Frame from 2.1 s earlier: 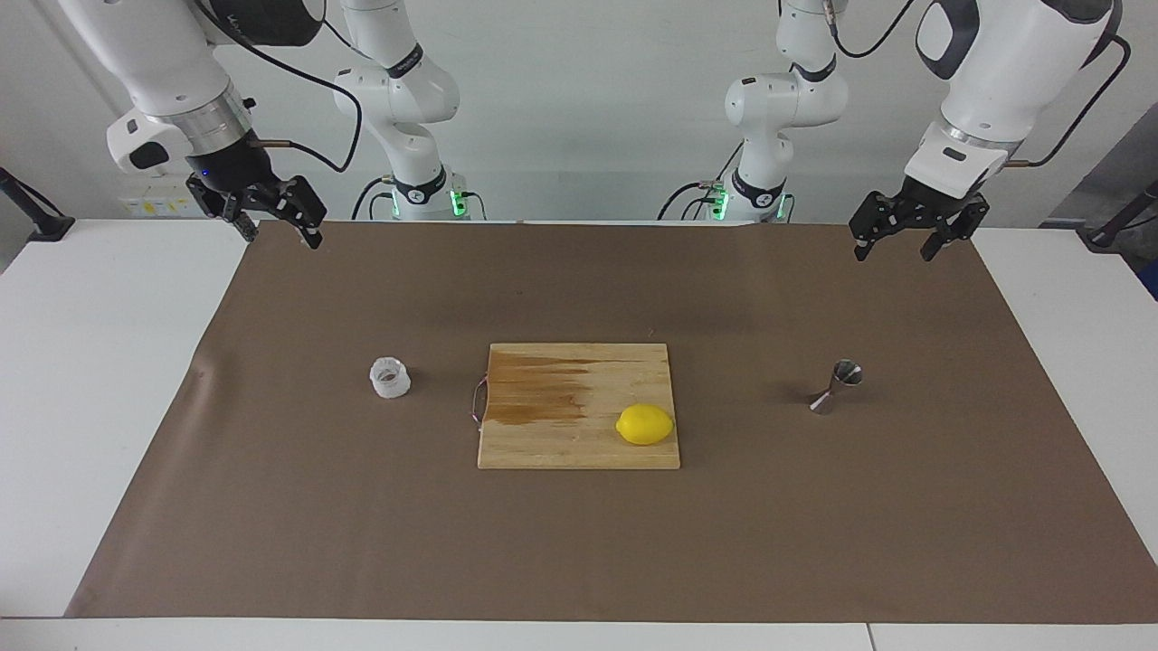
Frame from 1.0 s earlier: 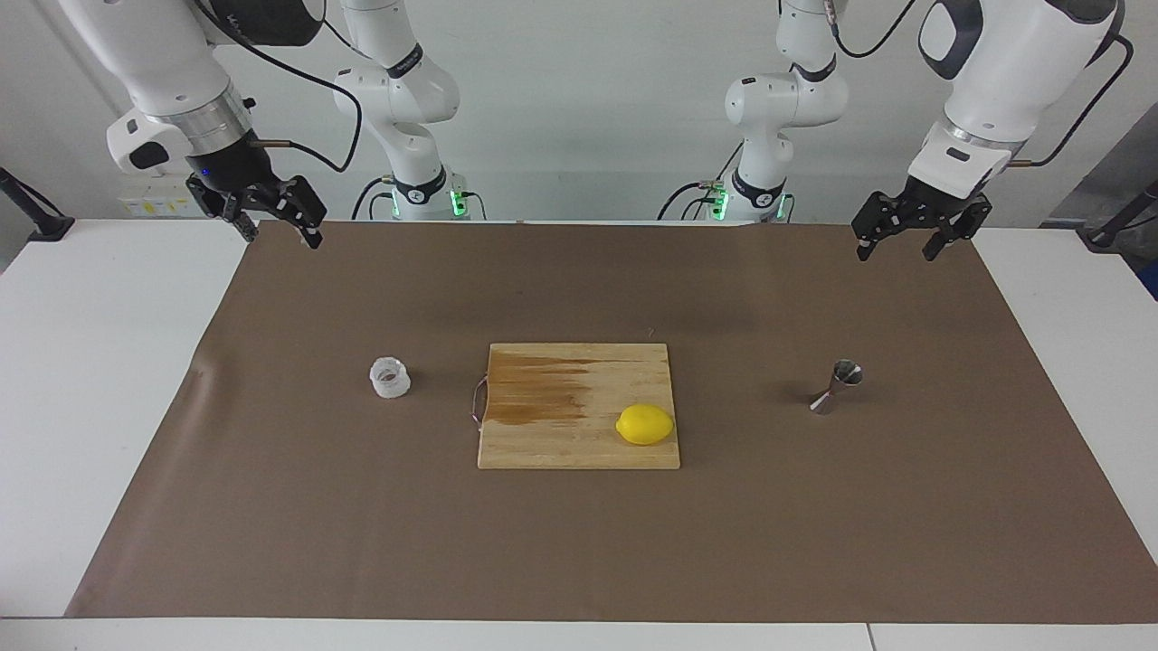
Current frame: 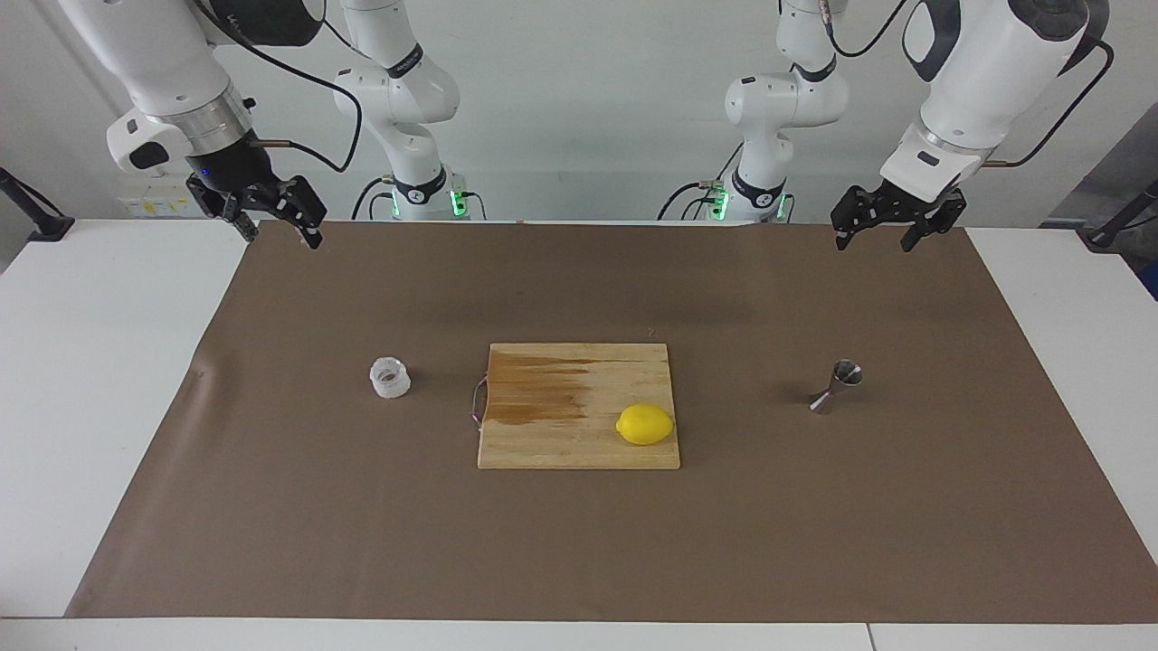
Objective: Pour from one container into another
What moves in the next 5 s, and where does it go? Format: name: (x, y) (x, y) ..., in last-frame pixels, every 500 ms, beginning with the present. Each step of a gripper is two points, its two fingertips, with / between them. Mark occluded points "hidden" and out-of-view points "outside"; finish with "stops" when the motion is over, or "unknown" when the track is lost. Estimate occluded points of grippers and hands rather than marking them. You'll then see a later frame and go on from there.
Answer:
robot's left gripper: (844, 245)/(905, 246) (843, 245)/(897, 249) (852, 269)/(891, 272) (849, 293)/(877, 289) (855, 321)/(877, 313) (863, 348)/(872, 322) (860, 355)/(863, 320) (851, 364)/(854, 327) (857, 383)/(856, 341) (856, 397)/(853, 354) (854, 399)/(850, 355)

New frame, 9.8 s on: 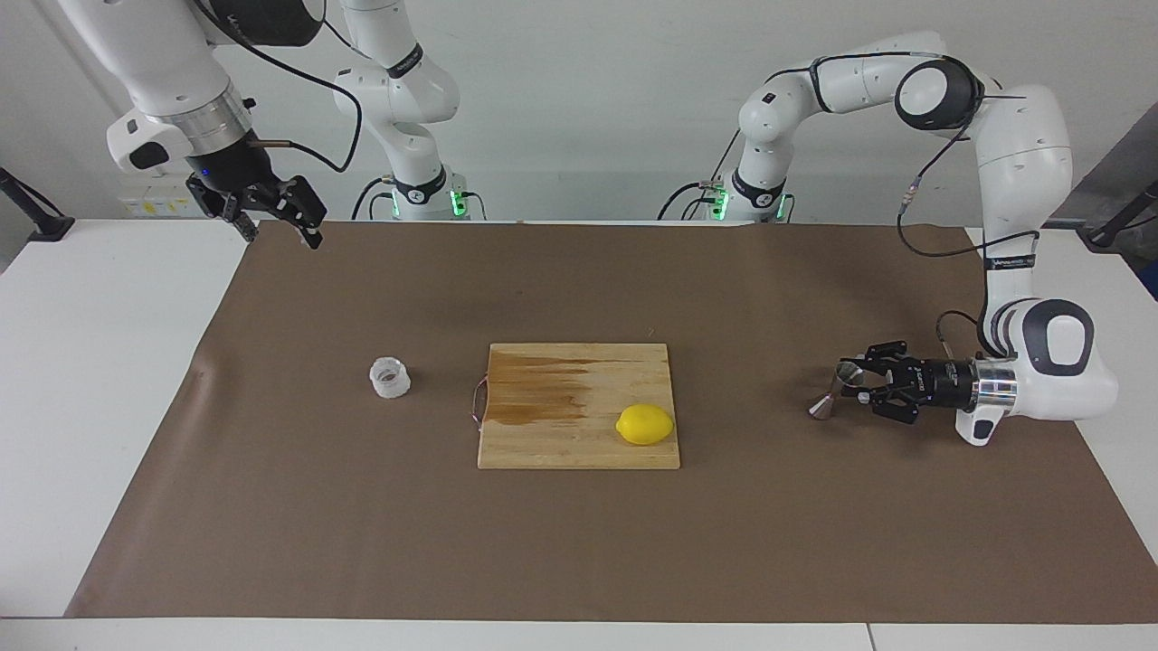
metal jigger: (836, 389) (825, 380) (766, 362) (714, 363) (663, 365) (580, 366) (556, 357) (546, 362) stops
robot's left gripper: (843, 390)/(841, 366) (832, 373)/(829, 348) (764, 362)/(763, 336) (695, 368)/(694, 340) (644, 370)/(642, 341) (579, 365)/(574, 338) (553, 361)/(546, 335) (551, 370)/(542, 344) stops

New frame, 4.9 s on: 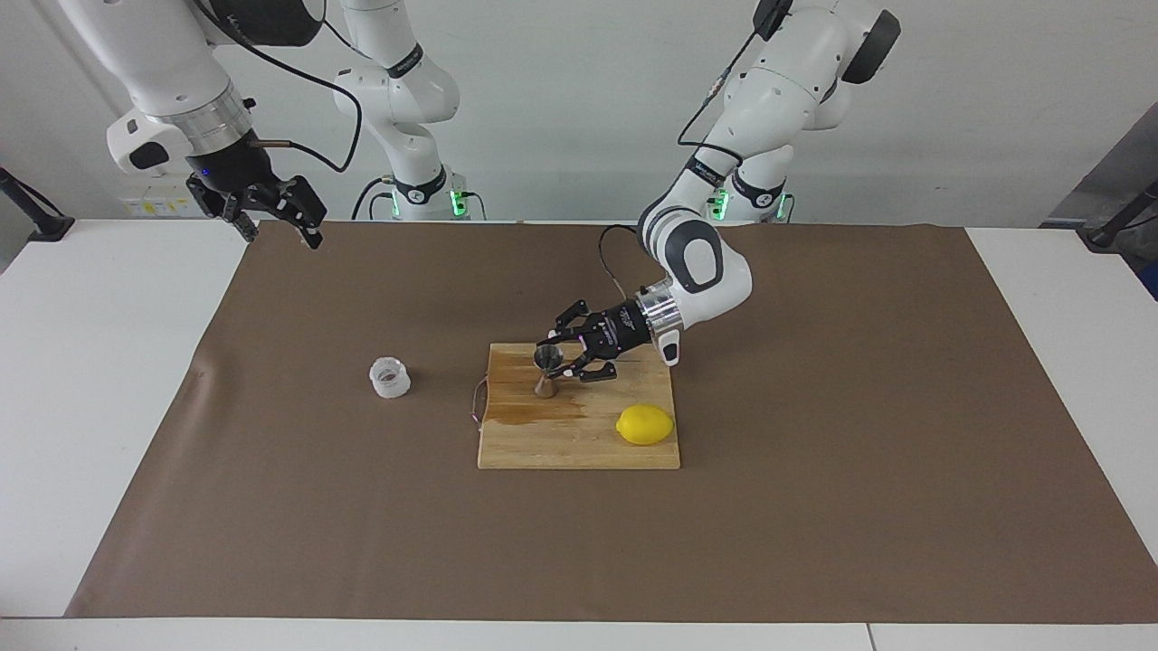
robot's left gripper: (550, 377)/(539, 352) (551, 381)/(537, 347) (559, 388)/(539, 341) (572, 389)/(556, 344) (610, 375)/(600, 340) (623, 359)/(630, 338) (673, 341)/(701, 327) (730, 309)/(771, 302) (827, 293)/(878, 292) (859, 265)/(917, 263) (870, 244)/(930, 241)
robot's right gripper: (255, 237)/(315, 243) (255, 237)/(315, 243) (253, 241)/(318, 239) (236, 265)/(300, 240) (272, 299)/(314, 257) (313, 361)/(333, 314) (361, 390)/(371, 344) (391, 403)/(397, 359) (394, 405)/(401, 363) (398, 401)/(403, 378) (429, 395)/(434, 370)

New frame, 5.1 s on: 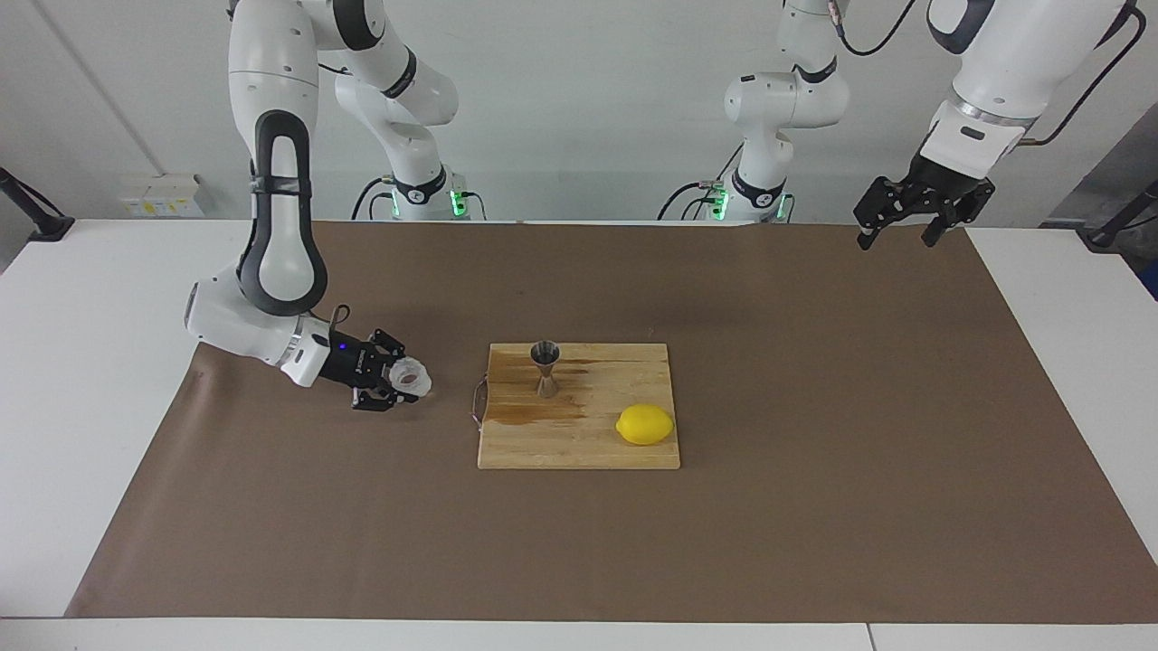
small translucent white cup: (411, 378) (470, 346) (490, 347) (513, 345) (519, 344) (520, 341) (523, 330) stops
robot's right gripper: (441, 388)/(446, 363) (478, 370)/(484, 344) (492, 374)/(498, 349) (504, 373)/(510, 348) (511, 369)/(517, 345) (510, 367)/(514, 344) (507, 355)/(511, 333) stops

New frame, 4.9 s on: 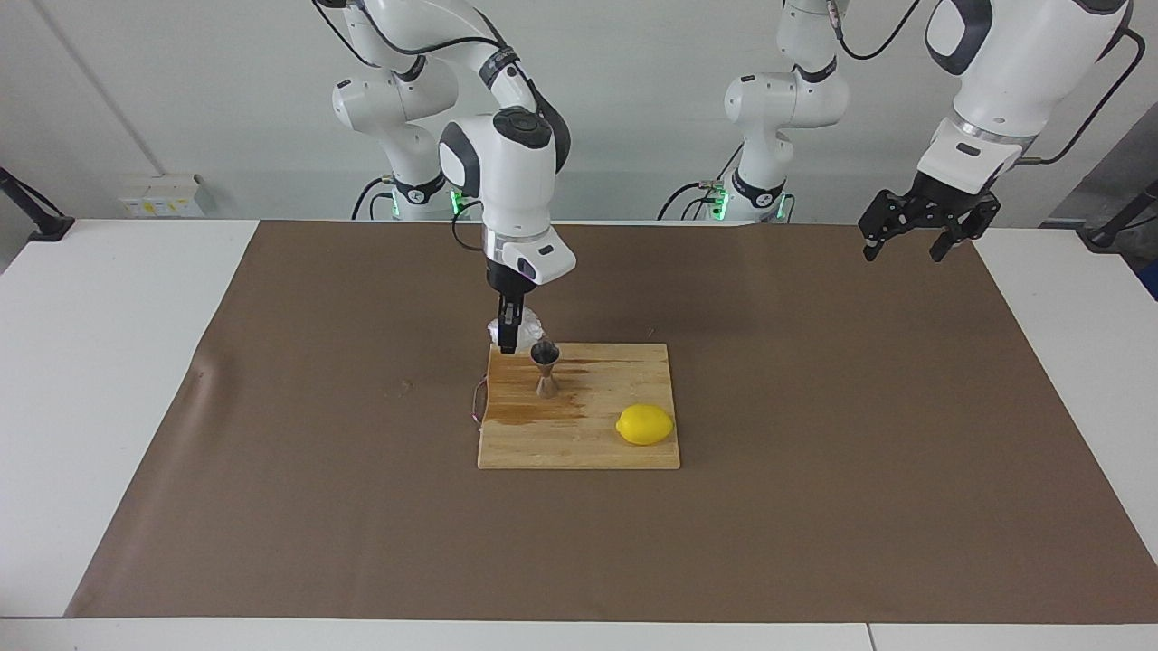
small translucent white cup: (518, 331) (518, 331) (521, 338) (510, 338) (491, 340) (427, 354) (396, 363) (392, 369) stops
robot's right gripper: (508, 353)/(510, 332) (507, 354)/(510, 334) (510, 361)/(515, 341) (509, 364)/(515, 343) (480, 370)/(487, 346) (423, 382)/(431, 358) (395, 385)/(402, 364) (397, 393)/(405, 372) (383, 399)/(400, 361) (375, 371)/(395, 328) (355, 359)/(389, 319)

